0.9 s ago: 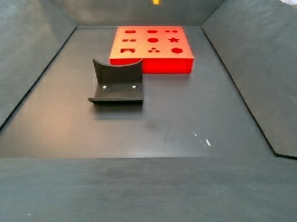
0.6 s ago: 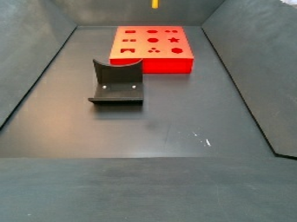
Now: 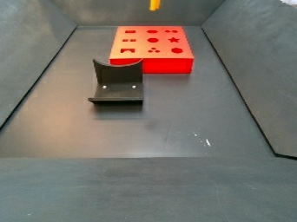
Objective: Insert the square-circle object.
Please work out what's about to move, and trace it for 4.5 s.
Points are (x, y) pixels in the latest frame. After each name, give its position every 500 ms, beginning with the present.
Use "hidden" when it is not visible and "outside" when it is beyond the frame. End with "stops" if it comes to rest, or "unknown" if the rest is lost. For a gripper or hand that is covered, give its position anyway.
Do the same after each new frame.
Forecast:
yellow two-pronged square-circle peg: (155, 5) (156, 6) (159, 7) (162, 9) (165, 11) (168, 12) (173, 13) stops

